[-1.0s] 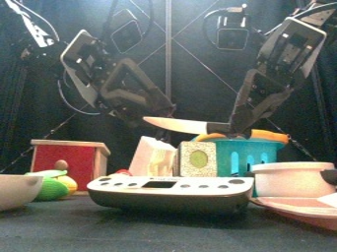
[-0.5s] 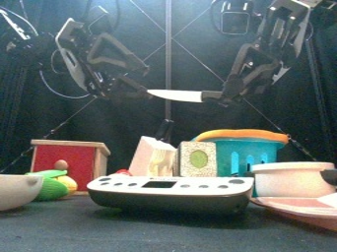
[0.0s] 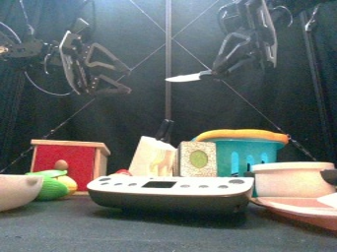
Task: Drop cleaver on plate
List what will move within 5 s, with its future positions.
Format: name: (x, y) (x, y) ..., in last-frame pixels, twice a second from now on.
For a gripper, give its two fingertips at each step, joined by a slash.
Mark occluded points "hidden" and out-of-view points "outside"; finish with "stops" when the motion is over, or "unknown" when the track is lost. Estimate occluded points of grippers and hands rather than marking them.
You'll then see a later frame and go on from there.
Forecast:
white-bladed knife with black handle: (193, 77) (195, 64) (193, 96) (197, 123) (193, 127) (191, 127) (189, 128) (186, 132) (179, 137) (170, 142) (174, 143)
left gripper: (130, 72)/(131, 91) (118, 74)/(117, 90) (112, 79)/(111, 95) (117, 92)/(114, 107) (134, 125)/(126, 135) (137, 134)/(129, 144) (138, 137)/(130, 147) (138, 137)/(130, 147) (138, 137)/(130, 147) (138, 137)/(130, 147) (143, 140)/(135, 150)
right gripper: (212, 73)/(217, 77) (212, 54)/(217, 57) (209, 80)/(215, 83) (210, 107)/(216, 109) (204, 111)/(210, 113) (202, 111)/(207, 113) (200, 112)/(206, 115) (197, 115)/(203, 118) (188, 120)/(195, 122) (176, 120)/(189, 125) (169, 118)/(186, 122)

